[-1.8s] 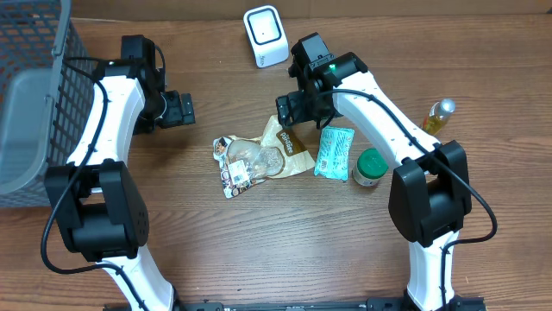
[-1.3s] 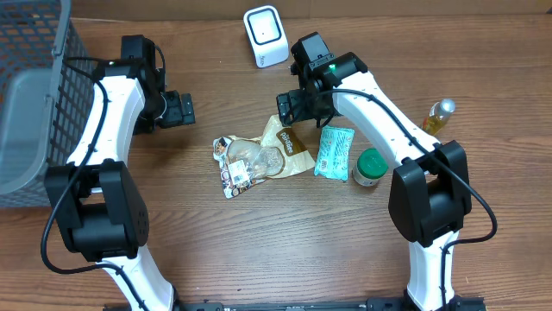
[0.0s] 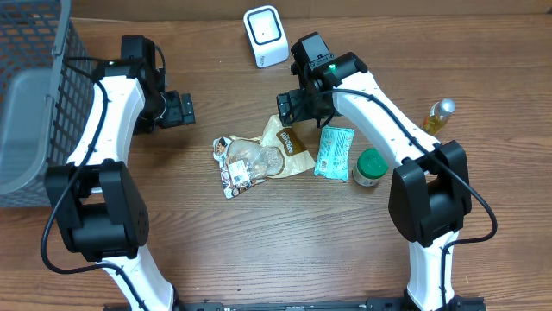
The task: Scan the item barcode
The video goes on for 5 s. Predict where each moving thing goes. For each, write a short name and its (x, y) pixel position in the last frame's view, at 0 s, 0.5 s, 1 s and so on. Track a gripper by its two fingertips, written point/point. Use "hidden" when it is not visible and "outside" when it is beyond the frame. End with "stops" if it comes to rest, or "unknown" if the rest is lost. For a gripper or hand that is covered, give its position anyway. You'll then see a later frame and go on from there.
robot's left gripper: (151, 129)/(190, 121) (151, 129)/(190, 121) (180, 103)/(224, 103) (153, 95)/(210, 98) (153, 103)/(209, 107) (168, 165)/(216, 168) (172, 188)/(217, 192) (146, 170)/(195, 172) (127, 170)/(180, 173) (125, 167)/(180, 173) (133, 174)/(180, 173)

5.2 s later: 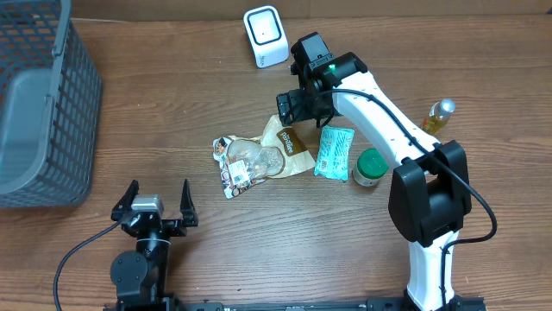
robot's right gripper: (284, 118)/(322, 111) (284, 118)/(322, 111) (284, 118)/(322, 111) (284, 118)/(322, 111) (284, 118)/(322, 111) (284, 118)/(322, 111) (284, 119)/(322, 111) (258, 125)/(296, 111) (262, 104)/(305, 88) (331, 75)/(386, 59) (459, 125)/(529, 104)

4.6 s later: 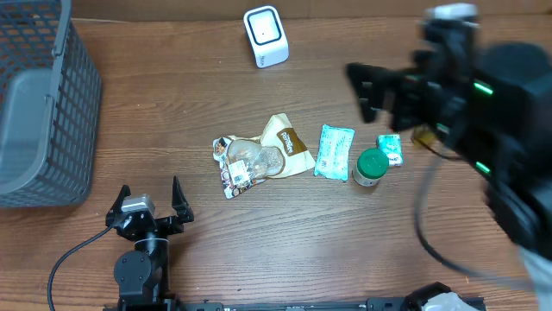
robot's right gripper: (358, 73)/(416, 59) (477, 145)/(549, 121) (455, 187)/(521, 168) (461, 266)/(523, 247) (475, 294)/(538, 271) outside outside outside outside outside/(534, 287) (412, 192)/(463, 173)

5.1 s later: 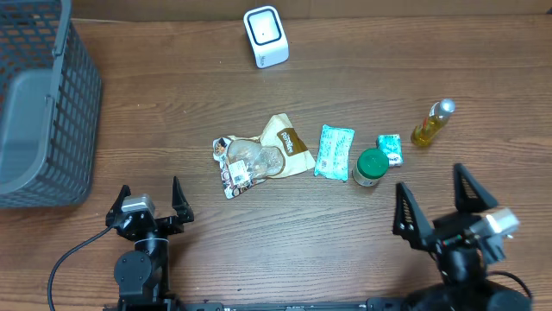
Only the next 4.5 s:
robot's right gripper: (403, 183)/(452, 164) (399, 172)/(448, 159) (386, 173)/(430, 164) (377, 179)/(421, 168) stops

